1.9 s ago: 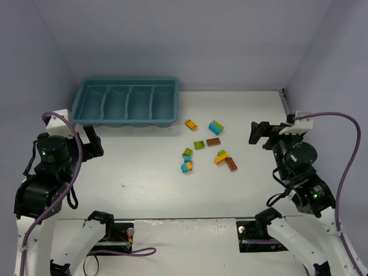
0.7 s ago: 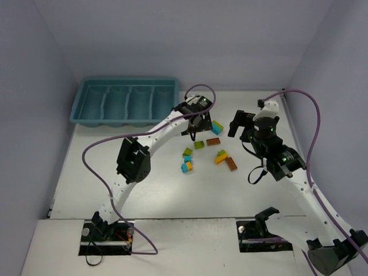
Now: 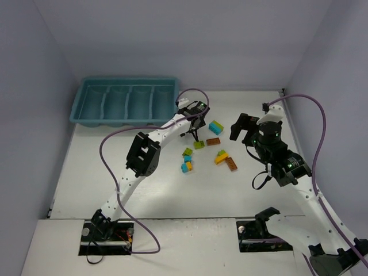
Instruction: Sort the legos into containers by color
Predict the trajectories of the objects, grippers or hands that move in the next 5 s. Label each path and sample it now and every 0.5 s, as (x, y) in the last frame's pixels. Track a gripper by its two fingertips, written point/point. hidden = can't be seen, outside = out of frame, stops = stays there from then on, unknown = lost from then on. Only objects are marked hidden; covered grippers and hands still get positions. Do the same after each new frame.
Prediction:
orange rounded lego brick: hidden hidden hidden (188, 123) (188, 123) (187, 123) (182, 91) (168, 89) (163, 104) (162, 108) (162, 108)
robot's left gripper: (183, 133)/(197, 126) (189, 128)/(195, 125) (177, 137)/(192, 132) (134, 135)/(154, 132) (124, 145)/(143, 144) (123, 149)/(143, 147) (123, 149)/(142, 147) (124, 150)/(143, 148) (125, 153)/(144, 151) (150, 133)/(167, 140) (190, 138)/(199, 152)
robot's right gripper: (232, 126)/(256, 130) (233, 129)/(257, 133) (220, 125)/(242, 124) (200, 119)/(213, 111) (190, 126)/(200, 116) (186, 127)/(190, 123) (187, 105)/(192, 102) (165, 90)/(169, 87) (159, 100)/(172, 92) (209, 85)/(224, 84) (230, 109)/(246, 110)

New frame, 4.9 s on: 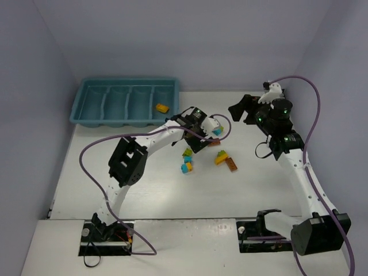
lime green lego brick: hidden hidden (201, 144) hidden (141, 103) hidden (141, 103) (141, 103) (141, 103) hidden hidden
robot's left gripper: (190, 137)/(199, 150) (197, 143)/(199, 147) (182, 116)/(185, 119) (133, 83)/(138, 84) (132, 92)/(148, 94) (143, 96)/(162, 97) (174, 145)/(193, 148) (179, 156)/(193, 157) (180, 157)/(186, 157) (143, 107)/(149, 107) (119, 91)/(125, 91)
robot's right gripper: (229, 108)/(245, 108) (232, 117)/(247, 118) (234, 119)/(250, 120) (235, 122)/(252, 121) (233, 127)/(250, 127) (233, 128)/(250, 128) (234, 130)/(251, 133) (235, 133)/(252, 136) (234, 134)/(251, 138) stops

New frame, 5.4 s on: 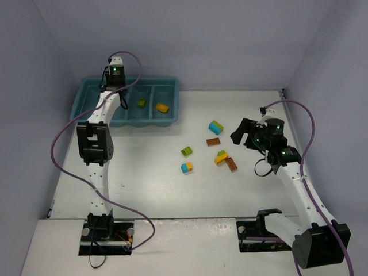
brown flat lego brick: (213, 141) (213, 141) (213, 141) (213, 141) (213, 141) hidden hidden hidden hidden (98, 103) hidden
robot's left gripper: (114, 88)/(119, 88) (113, 92)/(125, 91) (144, 85)/(156, 87) (196, 128)/(204, 136) (207, 140)/(213, 148) (208, 138)/(211, 142) (178, 103)/(182, 105) (95, 87)/(101, 87) (86, 95)/(92, 95) (84, 92)/(97, 91) (162, 101)/(174, 106)

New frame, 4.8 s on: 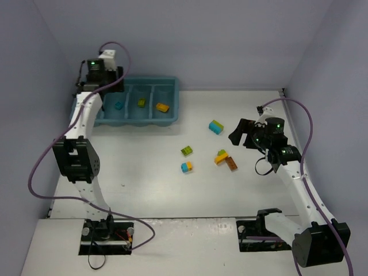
lime green lego brick: (186, 151) (186, 151) (187, 150) hidden hidden (140, 114) hidden (140, 114) stops
small orange lego brick: (189, 166) (189, 166) (189, 166) (189, 166) (189, 166) (189, 166) (189, 166) (189, 166) (189, 166) (189, 166) (187, 148)
robot's left gripper: (112, 86)/(125, 87) (185, 137)/(194, 145) (183, 150)/(187, 154) (175, 107)/(180, 110) (137, 97)/(143, 98) (133, 92)/(144, 94) (138, 103)/(152, 104) (166, 158)/(175, 167) (179, 163)/(185, 173) (182, 165)/(185, 170) (180, 147)/(183, 152)
robot's right gripper: (230, 136)/(246, 138) (230, 138)/(247, 139) (231, 138)/(248, 139) (231, 139)/(248, 140) (231, 138)/(248, 139) (230, 141)/(246, 142) (207, 159)/(219, 157) (207, 156)/(219, 154) (218, 151)/(230, 149) (218, 151)/(230, 150) (207, 143)/(218, 144)

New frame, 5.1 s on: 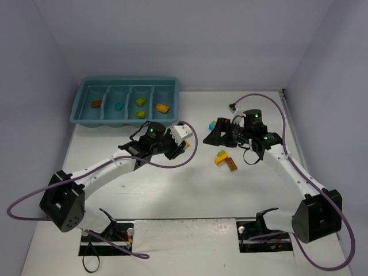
small teal lego brick: hidden hidden hidden hidden hidden (178, 146) hidden hidden (120, 103) hidden (121, 95)
small orange lego brick: (186, 144) (186, 140) (186, 144) (186, 144) (188, 142) (197, 135) (198, 135) (198, 130) (193, 111) (171, 98) (163, 105)
robot's left gripper: (180, 144)/(183, 149) (179, 139)/(182, 145) (179, 142)/(182, 148) (180, 142)/(182, 148) (180, 141)/(183, 147) (172, 141)/(175, 146) (120, 92)/(127, 93) (114, 91)/(121, 91) (108, 95)/(122, 95) (112, 106)/(130, 101) (122, 156)/(141, 149)
robot's right gripper: (203, 141)/(215, 142) (188, 135)/(197, 137) (185, 138)/(193, 140) (182, 143)/(188, 144) (184, 141)/(187, 142) (195, 135)/(198, 136) (196, 135)/(199, 136) (197, 136)/(200, 136) (194, 119)/(198, 119) (170, 98)/(175, 96) (161, 99)/(168, 95)

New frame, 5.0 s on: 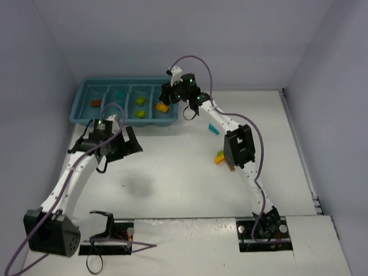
small orange lego brick: (163, 105) (164, 119) hidden hidden hidden hidden hidden hidden hidden hidden hidden
long orange lego brick with green brick attached: (221, 158) (221, 158) (221, 158) (221, 158) (221, 158) (220, 157) (215, 149) (207, 135) (202, 129) stops
robot's left gripper: (122, 157)/(141, 150) (128, 161)/(145, 153) (155, 149)/(173, 153) (168, 144)/(185, 151) (165, 150)/(182, 156) (163, 152)/(180, 158) (163, 152)/(180, 159) (175, 136)/(191, 137) (185, 132)/(198, 133) (190, 127)/(201, 128) (195, 130)/(200, 131)
robot's right gripper: (160, 100)/(168, 95) (170, 103)/(181, 98) (221, 113)/(232, 112) (228, 143)/(239, 145) (213, 146)/(226, 145) (216, 153)/(227, 152) (215, 153)/(221, 152) (206, 129)/(212, 130) (200, 124)/(206, 125) stops

